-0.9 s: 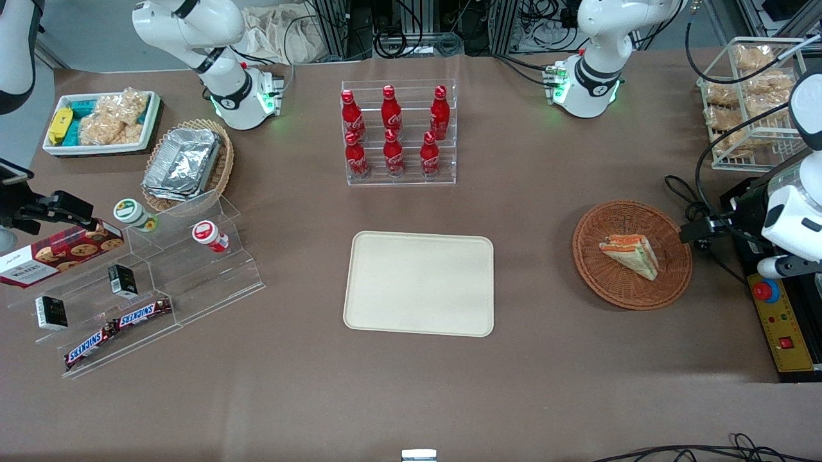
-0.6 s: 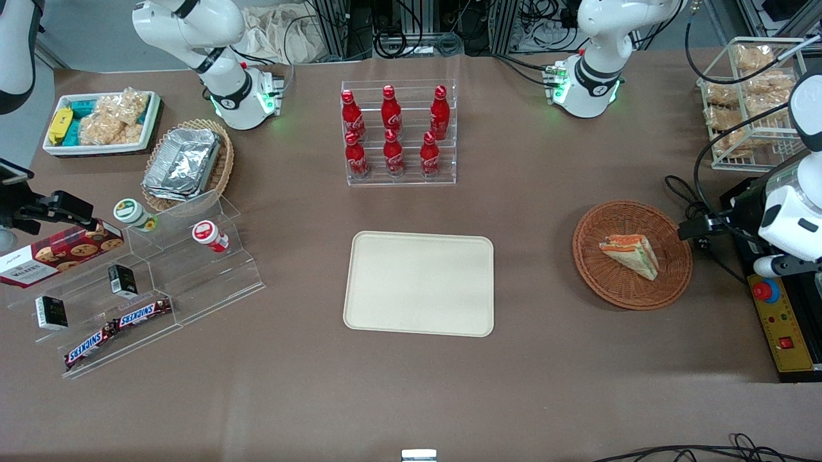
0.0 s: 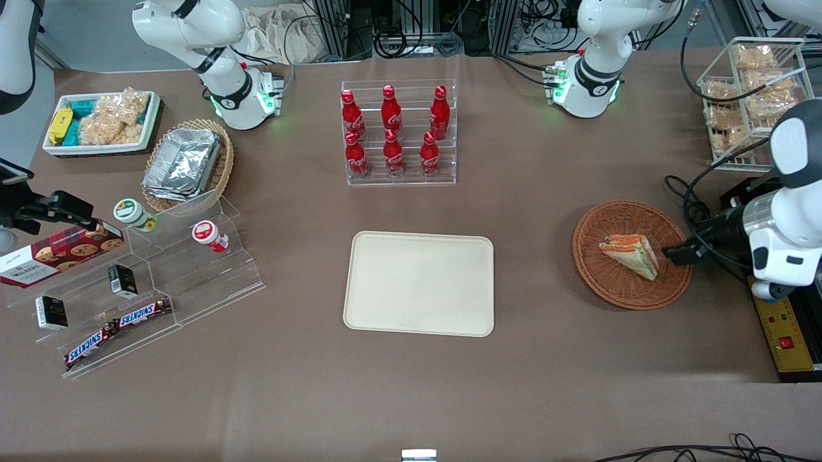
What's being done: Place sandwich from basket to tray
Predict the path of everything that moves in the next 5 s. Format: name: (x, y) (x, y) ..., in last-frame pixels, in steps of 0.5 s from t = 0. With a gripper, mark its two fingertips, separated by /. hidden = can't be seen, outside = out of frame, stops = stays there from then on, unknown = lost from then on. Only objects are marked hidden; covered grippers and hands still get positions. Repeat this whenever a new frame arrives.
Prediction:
wrapped triangular sandwich: (631, 254) (631, 254) (631, 254) (631, 254) (629, 252) (633, 252) (639, 256) (639, 262) (546, 273) (489, 286) (473, 292)
gripper: (671, 261)/(703, 235) (653, 277)/(670, 244) (646, 273)/(651, 238) (642, 264)/(644, 231) (641, 265)/(642, 238) (645, 260)/(646, 248) (665, 265)/(668, 257) (642, 266)/(649, 261) (542, 275)/(550, 273) (486, 290)/(493, 289) (469, 290)/(475, 288)

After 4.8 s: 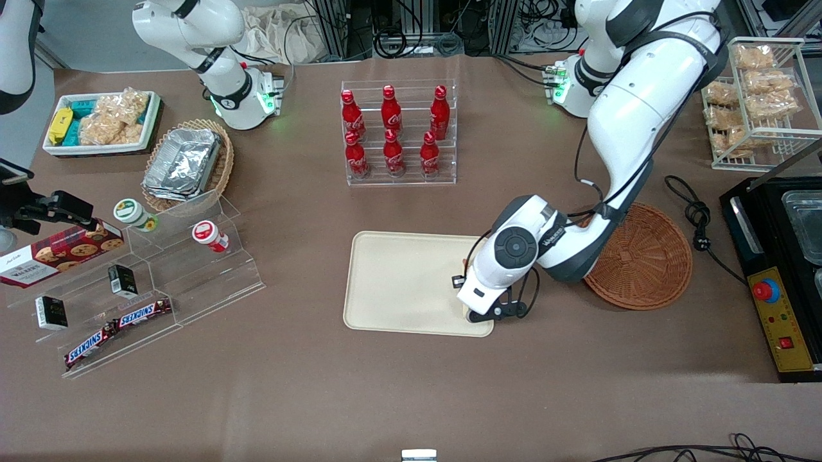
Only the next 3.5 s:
gripper: (471, 290)/(478, 289) (465, 293)/(482, 289) (478, 292)/(513, 281) (551, 280)/(589, 265) (631, 258)/(672, 244) (650, 258)/(692, 246) (648, 255)/(692, 248) (676, 257)/(721, 254)

